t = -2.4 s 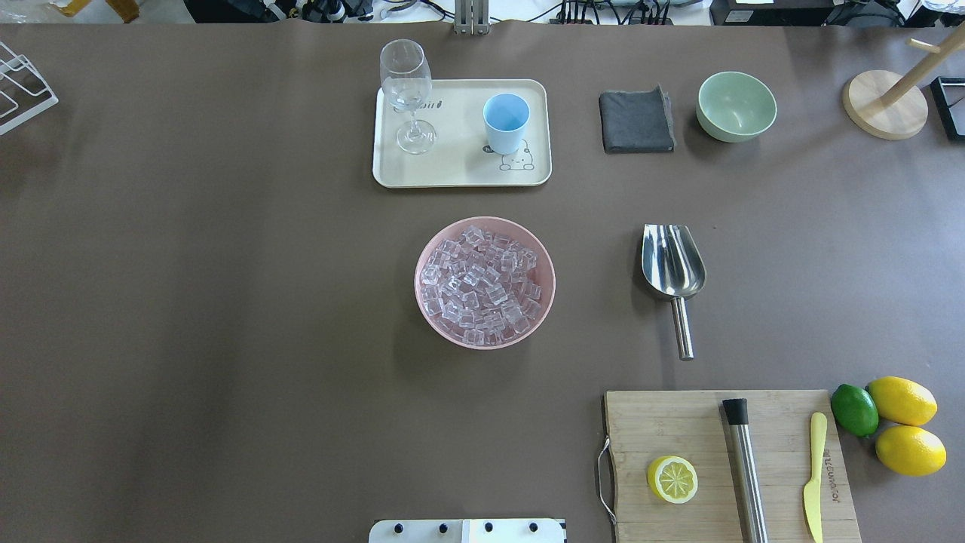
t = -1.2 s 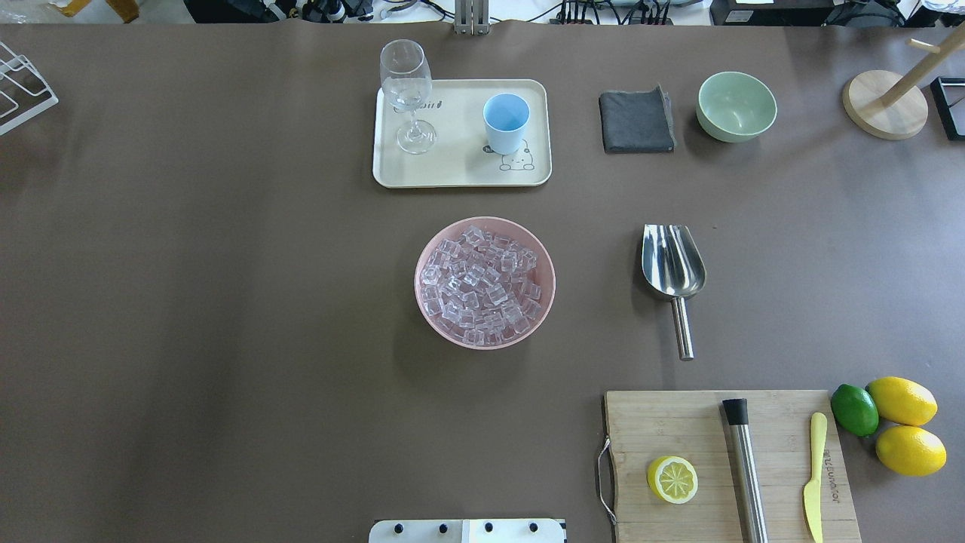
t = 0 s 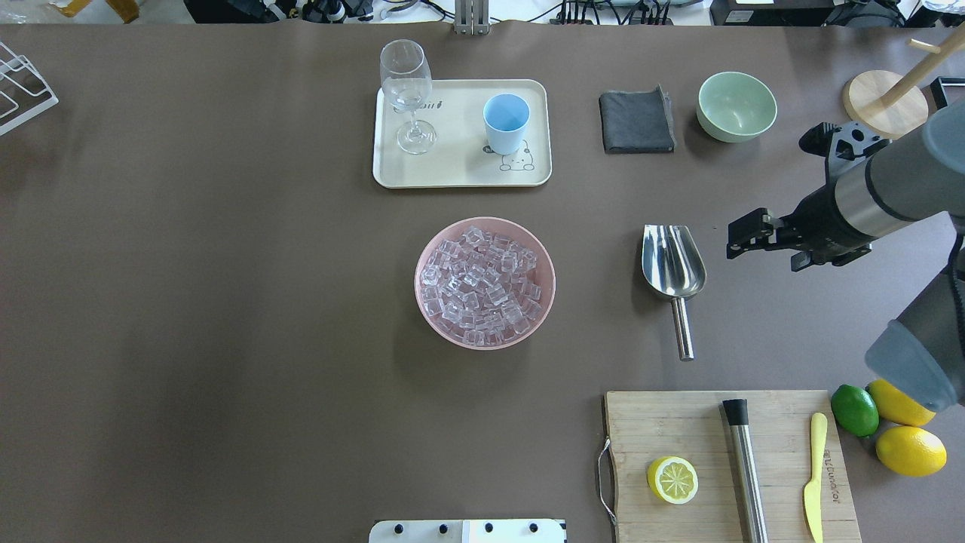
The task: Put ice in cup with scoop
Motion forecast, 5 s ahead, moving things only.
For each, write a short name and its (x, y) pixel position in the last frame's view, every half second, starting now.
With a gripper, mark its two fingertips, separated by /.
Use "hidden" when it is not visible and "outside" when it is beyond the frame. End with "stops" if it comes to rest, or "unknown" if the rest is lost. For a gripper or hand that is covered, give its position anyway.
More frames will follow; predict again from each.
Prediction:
metal scoop: (675, 278) (675, 278) (675, 278) (675, 278) (675, 278) (675, 278) (676, 278) (677, 278) (683, 273) (702, 220) (693, 209)
robot's left gripper: outside (54, 219)/(71, 257) (148, 216)/(159, 266) (192, 225)/(199, 276) (243, 245)/(246, 298) (287, 243)/(287, 298) (321, 233)/(322, 288) (361, 246)/(364, 298) (394, 262)/(399, 314) stops
robot's right gripper: (729, 253)/(788, 265) (689, 289)/(748, 299) (670, 317)/(727, 323) (660, 327)/(708, 330) (653, 336)/(701, 337) (657, 341)/(701, 341) (666, 342)/(694, 342) (675, 341)/(688, 341) (694, 347)/(708, 344) (733, 295)/(746, 289) (755, 265)/(765, 254)

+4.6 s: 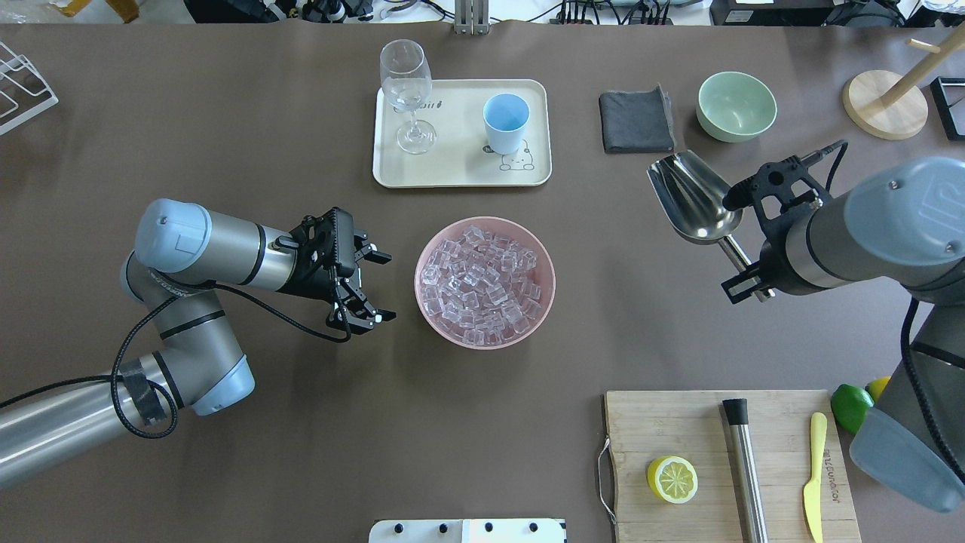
metal scoop: (704, 213) (691, 208) (670, 227) (648, 243) (628, 249) (608, 254) (594, 260) (582, 266) (568, 270) (559, 274) (555, 277)
robot's right gripper: (736, 287)/(749, 280) (754, 265)/(764, 254) (750, 276)/(753, 262) (732, 271)/(735, 257) (715, 296)/(718, 281) (681, 285)/(684, 270) (658, 274)/(661, 259) (650, 282)/(653, 268) (636, 284)/(639, 270) (625, 291)/(628, 276) (623, 296)/(626, 282)

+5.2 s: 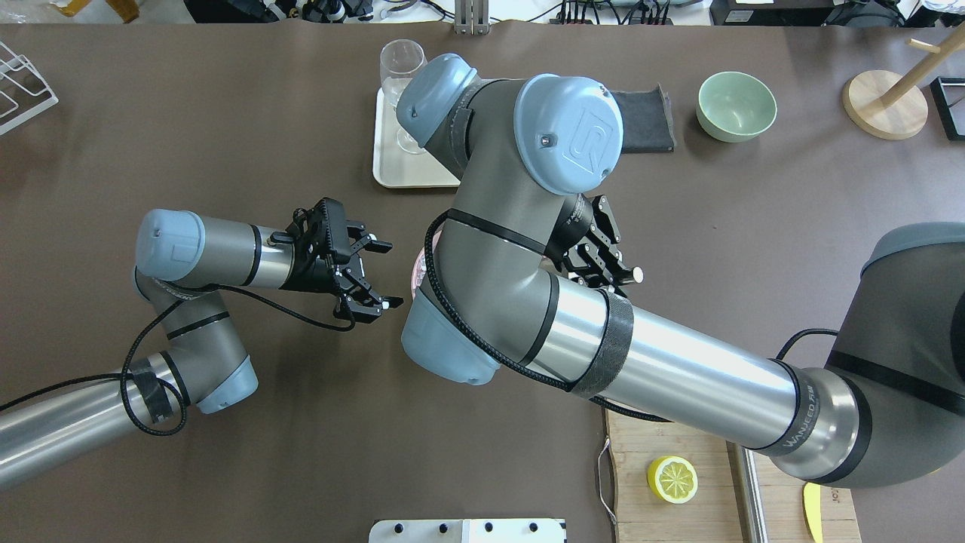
metal scoop: (553, 278) (544, 278) (539, 278) (535, 279) (531, 281) (527, 284) (520, 284) (514, 284) (510, 286) (506, 288) (502, 291)
pink bowl of ice: (481, 281) (479, 281) (477, 281) (476, 281) (476, 283) (474, 283) (469, 283) (464, 282) stops
robot's right gripper: (621, 296)/(624, 282) (611, 294)/(615, 280) (602, 291)/(606, 277) (597, 294)/(601, 280) (587, 296)/(590, 282) (590, 300)/(594, 286) (587, 300)/(591, 286) (575, 296)/(579, 282) (569, 297)/(573, 284) (571, 303)/(574, 289) (566, 305)/(569, 292)

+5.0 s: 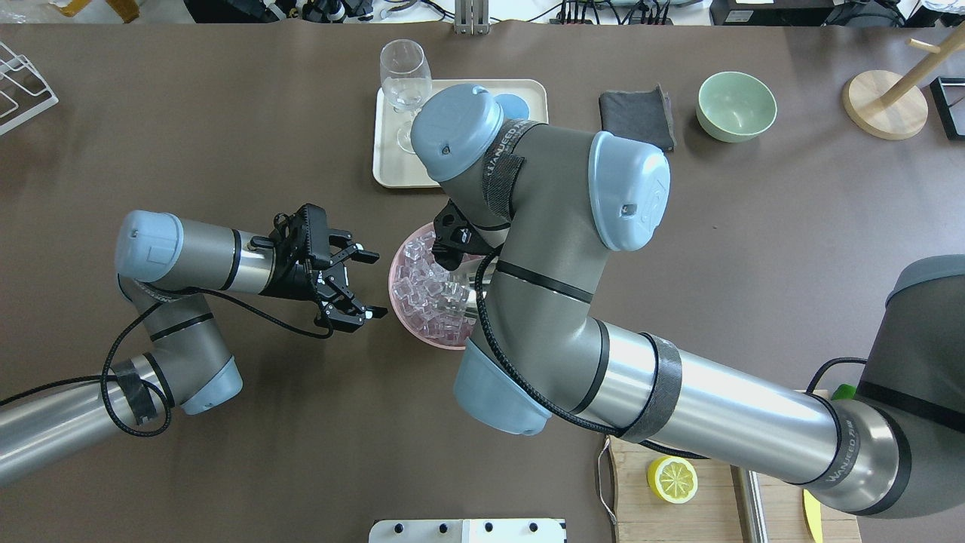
metal scoop: (502, 291) (496, 290) (489, 288) (487, 291) (484, 288) (480, 291) (479, 276) (478, 260) (488, 238) (535, 196) (582, 153)
clear ice cube: (425, 311) (417, 307) (410, 304) (407, 303) (404, 302) (404, 303) (410, 326) (416, 351) (421, 371) stops
robot's left gripper: (379, 262)/(385, 312) (378, 261)/(385, 311) (378, 261)/(385, 311) (378, 261)/(385, 311) (378, 261)/(385, 310) (378, 260)/(384, 310) (375, 261)/(381, 311) (374, 261)/(379, 310) (369, 257)/(374, 306) (353, 250)/(358, 299) (290, 258)/(294, 310)
robot's right gripper: (567, 306)/(570, 292) (556, 303)/(559, 289) (552, 302)/(554, 288) (560, 305)/(562, 291) (557, 303)/(558, 290) (555, 306)/(555, 293) (538, 318)/(538, 304) (532, 312)/(532, 298) (571, 269)/(573, 255) (641, 217)/(647, 206) (687, 197)/(695, 188)

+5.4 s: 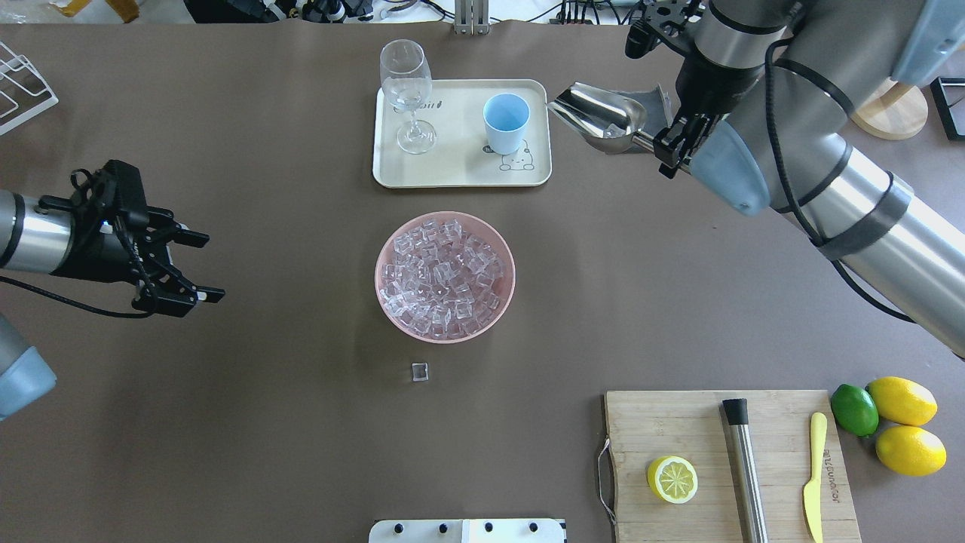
metal scoop: (617, 122) (584, 105) (571, 117) (563, 127) (555, 136) (578, 154) (641, 182) (704, 210) (734, 224) (753, 234) (733, 246)
robot's left gripper: (215, 244)/(227, 295) (111, 222)/(139, 264) (40, 218)/(79, 255) (3, 224)/(53, 248) outside outside outside outside outside outside outside
robot's right gripper: (667, 176)/(675, 168) (629, 146)/(638, 138) (616, 156)/(626, 149) (606, 164)/(615, 156) (608, 168)/(617, 160) (611, 171)/(620, 163) (635, 191)/(644, 182) (765, 268)/(775, 259) (775, 279)/(790, 276) (761, 298)/(776, 300) (710, 319)/(724, 320)

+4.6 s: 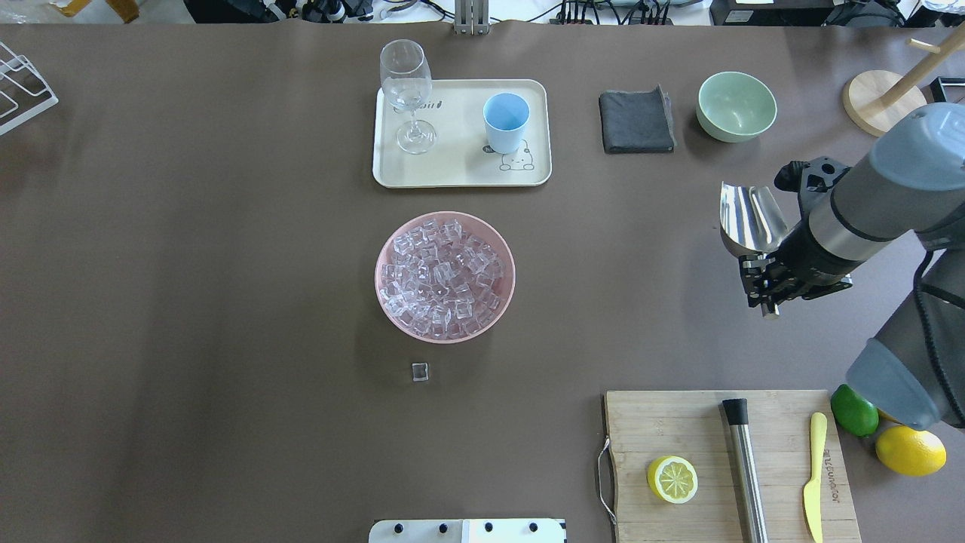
metal scoop: (755, 235) (730, 248) (705, 260) (693, 265) stops
robot's right gripper: (754, 301)/(768, 303) (707, 322)/(721, 322) (703, 336)/(716, 335) (700, 331)/(713, 330) (698, 329)/(711, 328) (680, 329)/(724, 326) (678, 317)/(737, 313) (765, 291)/(827, 289) (923, 278)/outside outside outside

